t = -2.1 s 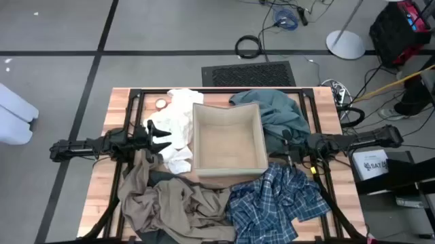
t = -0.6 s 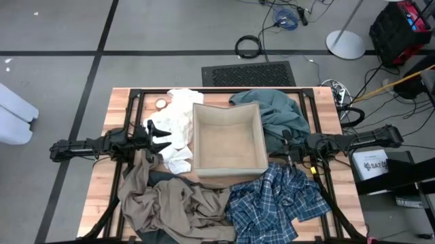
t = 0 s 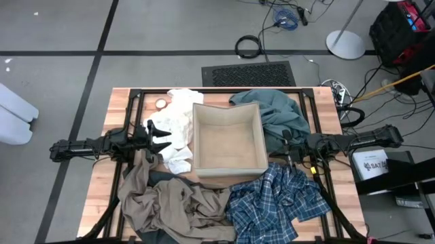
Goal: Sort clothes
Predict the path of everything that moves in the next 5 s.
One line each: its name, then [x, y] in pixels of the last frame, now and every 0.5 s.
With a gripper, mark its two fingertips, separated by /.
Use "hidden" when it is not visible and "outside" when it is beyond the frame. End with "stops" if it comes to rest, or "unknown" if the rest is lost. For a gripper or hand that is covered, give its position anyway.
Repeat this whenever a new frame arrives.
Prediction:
robot's left gripper: [172, 135]/[172, 144] [172, 135]/[172, 144] [172, 135]/[172, 144] [172, 135]/[172, 144] [172, 135]/[172, 144] [172, 135]/[172, 144] [169, 126]/[171, 134] [160, 114]/[164, 121] [147, 97]/[152, 106] [164, 128]/[165, 138] [160, 139]/[160, 149]
robot's right gripper: [269, 156]/[269, 156] [269, 156]/[269, 156] [269, 156]/[269, 156] [269, 156]/[269, 156] [269, 155]/[269, 155] [270, 141]/[270, 141] [289, 110]/[289, 110] [292, 111]/[292, 111] [284, 108]/[284, 108] [268, 112]/[271, 105] [268, 115]/[271, 106]

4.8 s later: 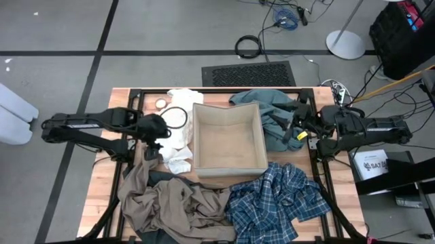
white sock: [179, 161] [179, 161] [179, 161] [179, 161] [180, 161] [180, 160] [179, 152] [191, 127] [210, 129] [215, 141] [218, 151]
robot's left gripper: [162, 137]/[162, 147] [163, 145]/[163, 154] [162, 146]/[166, 154] [170, 150]/[171, 159] [176, 154]/[175, 163] [175, 158]/[175, 162] [174, 154]/[174, 154] [186, 116]/[186, 116] [207, 122]/[207, 123] [216, 128]/[216, 129] [211, 120]/[211, 129]
robot's right gripper: [268, 113]/[272, 105] [268, 115]/[271, 106] [268, 114]/[271, 106] [268, 115]/[271, 106] [268, 115]/[271, 106] [268, 115]/[271, 106] [268, 115]/[271, 106] [268, 115]/[271, 106] [268, 113]/[271, 104] [263, 117]/[267, 108] [263, 120]/[266, 111]

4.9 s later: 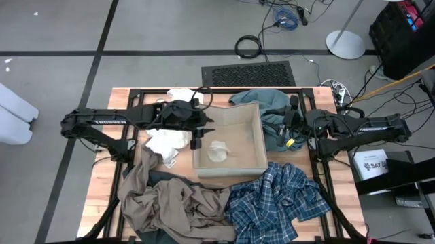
white sock: [163, 150] [163, 150] [163, 150] [163, 150] [163, 150] [164, 151] [165, 152] hidden hidden hidden [182, 125]
robot's left gripper: [214, 121]/[214, 130] [178, 126]/[180, 135] [159, 132]/[163, 139] [159, 144]/[163, 150] [167, 150]/[168, 158] [156, 150]/[160, 157] [166, 147]/[167, 155] [166, 150]/[167, 158] [169, 150]/[170, 152] [174, 138]/[174, 138] [183, 105]/[184, 105]

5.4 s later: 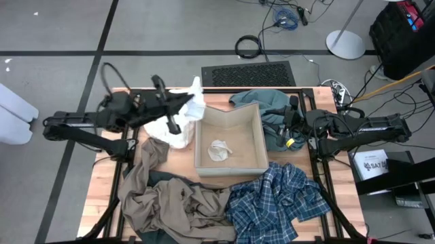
white sock: [194, 101] [205, 118] [215, 136] [225, 153] stops
white shirt: [175, 119] [175, 119] [175, 119] [175, 119] [175, 119] [175, 119] [175, 119] [176, 119] [177, 117] [176, 110] [172, 95]
robot's left gripper: [194, 94]/[194, 94] [219, 116]/[219, 117] [220, 127]/[221, 133] [202, 114]/[204, 125] [175, 108]/[179, 118] [178, 120]/[180, 129] [183, 118]/[186, 127] [183, 127]/[184, 127] [186, 115]/[186, 115] [181, 84]/[181, 84] [142, 33]/[142, 34]
robot's right gripper: [262, 120]/[266, 111] [262, 120]/[265, 111] [262, 120]/[265, 111] [262, 120]/[266, 111] [262, 120]/[266, 112] [262, 120]/[265, 112] [262, 120]/[265, 112] [262, 120]/[265, 112] [262, 121]/[265, 112] [255, 123]/[258, 114] [251, 125]/[253, 115]

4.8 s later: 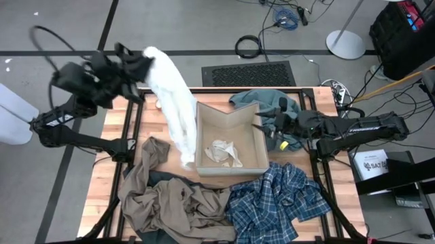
white shirt: [174, 103] [169, 83] [174, 75] [181, 83] [187, 85] [191, 89] [190, 94] [198, 85] [226, 85] [233, 99] [229, 120]
robot's left gripper: [155, 52]/[155, 52] [130, 2]/[130, 3] outside [159, 3]/[159, 4] [163, 7]/[163, 8] [174, 14]/[174, 16] [161, 14]/[161, 15] [147, 10]/[147, 11] [185, 17]/[185, 18] [207, 34]/[206, 36] [230, 74]/[230, 75]
robot's right gripper: [252, 124]/[254, 114] [252, 122]/[254, 112] [257, 113]/[260, 103] [254, 114]/[256, 104] [227, 118]/[231, 106] [199, 118]/[202, 101] [197, 115]/[197, 114] [237, 96]/[237, 96] [261, 87]/[261, 87] [265, 96]/[265, 96] [244, 124]/[244, 124]

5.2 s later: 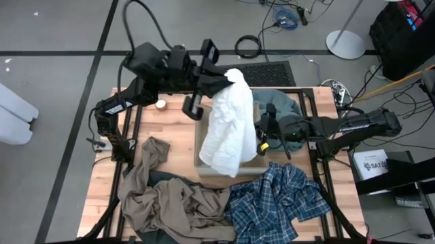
white shirt: [230, 125] [233, 122] [229, 116] [230, 129] [230, 141] [230, 146] stops
robot's left gripper: [237, 76]/[236, 77] [243, 76]/[243, 77] [234, 65]/[234, 65] [234, 91]/[233, 92] [233, 126]/[233, 126] [221, 132]/[221, 132] [217, 124]/[217, 132] [215, 105]/[215, 115] [189, 118]/[190, 128] [184, 143]/[185, 154] [197, 147]/[197, 157]
robot's right gripper: [244, 127]/[244, 127] [244, 127]/[246, 121] [253, 132]/[255, 121] [256, 134]/[258, 123] [262, 123]/[267, 112] [262, 123]/[268, 112] [261, 122]/[266, 111] [261, 122]/[266, 111] [261, 122]/[266, 111] [262, 132]/[267, 122] [275, 111]/[285, 106]

